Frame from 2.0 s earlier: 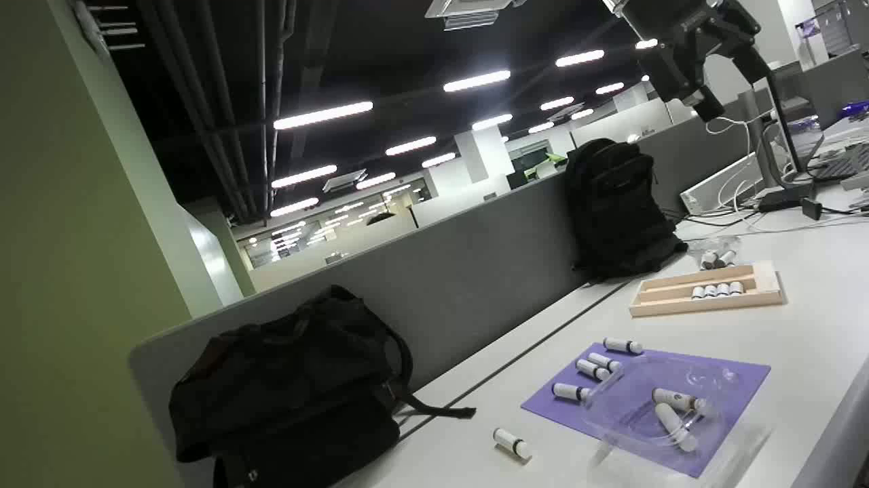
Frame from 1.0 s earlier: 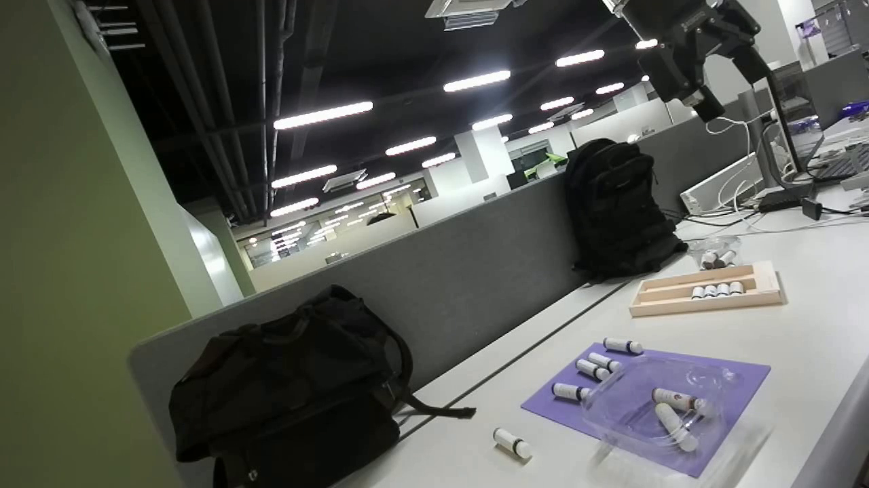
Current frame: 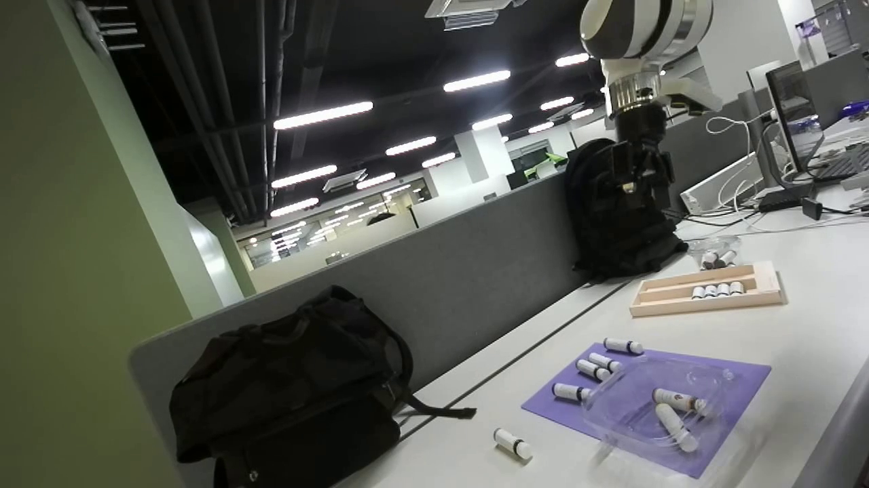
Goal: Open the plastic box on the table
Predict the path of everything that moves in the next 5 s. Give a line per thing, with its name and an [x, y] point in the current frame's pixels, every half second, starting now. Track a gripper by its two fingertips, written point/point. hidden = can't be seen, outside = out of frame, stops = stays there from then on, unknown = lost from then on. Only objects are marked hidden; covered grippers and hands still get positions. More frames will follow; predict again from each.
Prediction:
gripper: [661, 209]/[637, 207] [660, 213]/[636, 211] [675, 257]/[658, 239] [744, 324]/[721, 291] [751, 361]/[712, 334] [740, 373]/[692, 342] [720, 361]/[670, 325] [719, 357]/[665, 322] [727, 354]/[670, 322] [743, 355]/[681, 328] [748, 373]/[684, 347]

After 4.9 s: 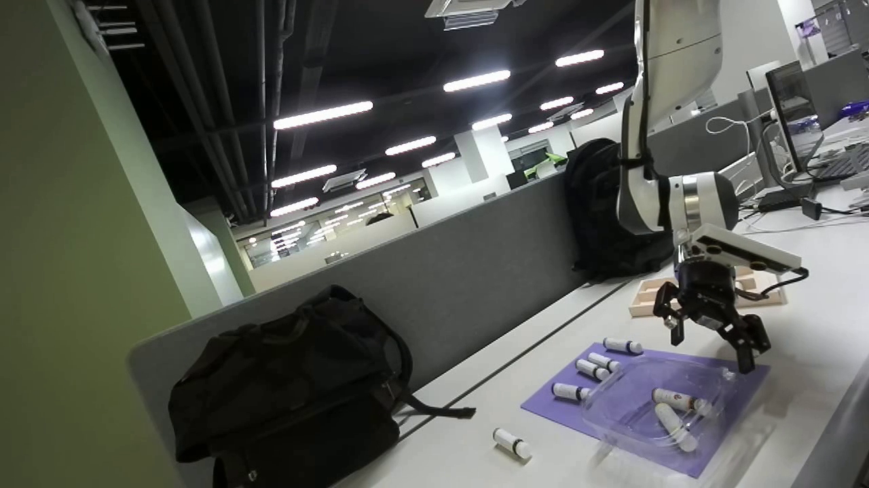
gripper: [748, 371]/[684, 345] [735, 376]/[673, 348] [718, 372]/[661, 339] [705, 365]/[651, 329] [699, 360]/[646, 324] [728, 356]/[667, 325] [741, 357]/[676, 328] [748, 370]/[681, 340] [737, 373]/[675, 339] [725, 372]/[668, 335] [706, 364]/[654, 324]

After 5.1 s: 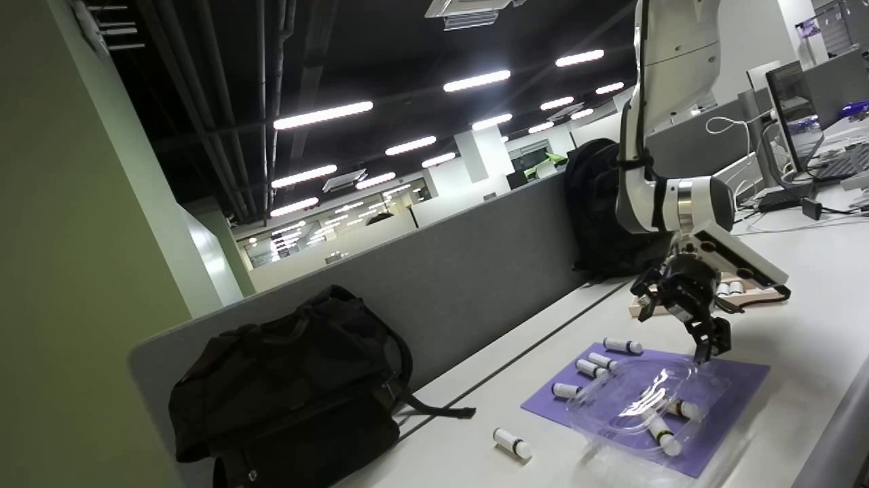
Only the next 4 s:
clear plastic clamshell box: [645, 411] [645, 408] [646, 406] [640, 400] [632, 399] [624, 399] [616, 399] [620, 408] [623, 416]
gripper: [702, 362]/[650, 322] [683, 354]/[635, 312] [664, 348]/[619, 306] [641, 337]/[601, 294] [625, 327]/[589, 285] [614, 320]/[581, 278] [602, 312]/[572, 270] [598, 308]/[569, 269] [596, 286]/[563, 260]

